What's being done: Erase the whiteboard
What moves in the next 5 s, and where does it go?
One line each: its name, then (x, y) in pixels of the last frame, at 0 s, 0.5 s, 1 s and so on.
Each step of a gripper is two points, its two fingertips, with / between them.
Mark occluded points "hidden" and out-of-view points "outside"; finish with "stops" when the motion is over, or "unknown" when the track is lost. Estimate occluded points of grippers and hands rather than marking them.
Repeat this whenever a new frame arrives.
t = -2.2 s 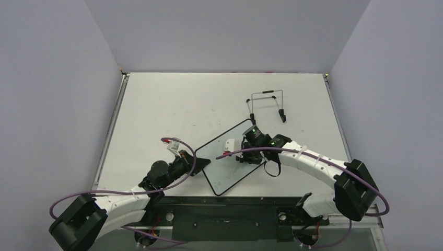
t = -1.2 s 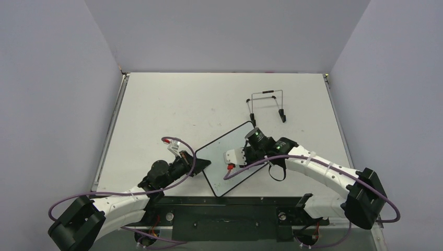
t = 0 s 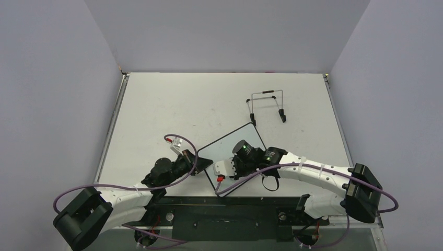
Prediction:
robot's right gripper: (239, 168)/(238, 166) (229, 188)/(228, 186) (226, 179)/(225, 177) (227, 178)/(226, 176) (227, 178)/(226, 176) (228, 185)/(227, 183) (230, 182)/(229, 180) (233, 176)/(232, 174) (228, 181)/(228, 179) (229, 173)/(229, 171) (234, 177)/(233, 175)

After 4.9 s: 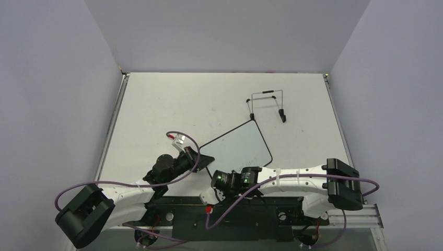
robot's right gripper: (232, 182)/(231, 180) (236, 177)/(235, 175) (239, 177)/(238, 175) (240, 171)/(240, 169) (238, 183)/(237, 181) (241, 176)/(241, 174) (246, 169)/(246, 167) (242, 174)/(242, 172) (245, 168)/(244, 166) (240, 181)/(240, 179) (245, 173)/(244, 171)

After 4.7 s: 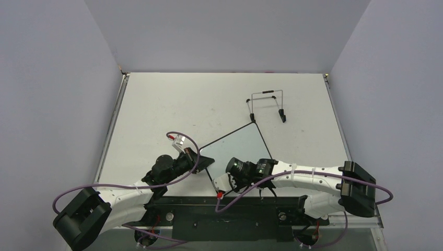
robot's right gripper: (244, 173)/(243, 171) (244, 177)/(244, 175) (245, 181)/(244, 179) (247, 169)/(246, 167) (244, 176)/(244, 174) (243, 180)/(243, 177) (247, 172)/(246, 170) (249, 164)/(249, 162) (250, 175)/(249, 173) (248, 172)/(248, 170) (257, 160)/(257, 157)

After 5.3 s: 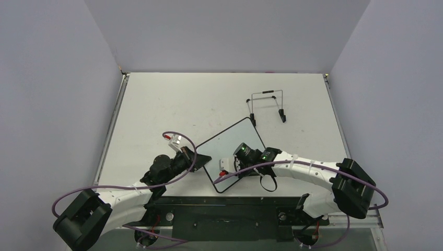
black-framed whiteboard: (233, 155) (233, 155) (232, 154) (232, 154) (233, 156) (234, 157) (234, 157) (233, 157) (229, 155) (225, 148) (236, 119)
robot's left gripper: (211, 158)/(211, 158) (211, 158)/(211, 158) (210, 157)/(210, 157) (210, 157)/(210, 157) (210, 158)/(210, 158) (211, 159)/(211, 159) (210, 159)/(210, 159) (210, 159)/(210, 159) (208, 158)/(208, 158) (205, 153)/(205, 153) (214, 127)/(214, 127)
robot's right gripper: (251, 169)/(251, 167) (260, 160)/(260, 158) (260, 166)/(260, 164) (262, 164)/(262, 162) (260, 152)/(260, 150) (255, 168)/(255, 166) (269, 157)/(270, 155) (251, 170)/(251, 168) (267, 154)/(267, 152) (287, 154)/(288, 152) (288, 158)/(299, 151)

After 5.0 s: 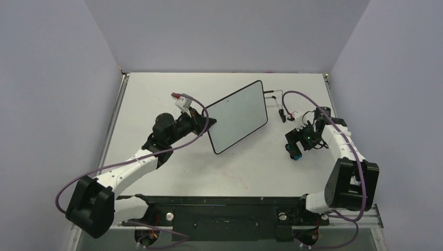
black-framed whiteboard: (237, 116) (253, 95) (260, 92) (262, 93) (265, 87) (269, 90) (269, 93) (268, 96) (265, 98) stops
robot's left gripper: (216, 119)/(216, 119) (232, 94)/(232, 94) (238, 90)/(238, 90) (239, 91)/(239, 91) (244, 84)/(244, 84) (248, 85)/(248, 85) (249, 87)/(249, 87) (248, 91)/(248, 91) (241, 95)/(243, 96) (232, 84)/(235, 86) (193, 89)/(200, 91)
robot's right gripper: (290, 154)/(302, 147) (289, 154)/(301, 146) (288, 158)/(300, 150) (287, 161)/(299, 153) (292, 157)/(305, 150) (294, 158)/(306, 151) (294, 158)/(306, 151) (294, 159)/(307, 152) (294, 159)/(306, 152) (296, 156)/(309, 148) (300, 148)/(317, 140)

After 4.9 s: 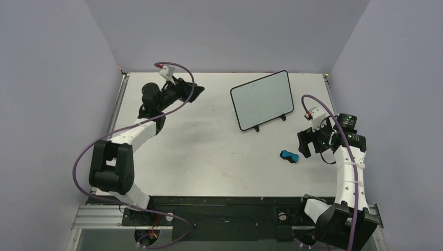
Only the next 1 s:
robot's left gripper: (198, 85)/(203, 87) (152, 117)/(165, 116) (150, 139)/(165, 137)
robot's right gripper: (299, 149)/(315, 141) (320, 128)/(342, 129) (318, 125)/(337, 129)

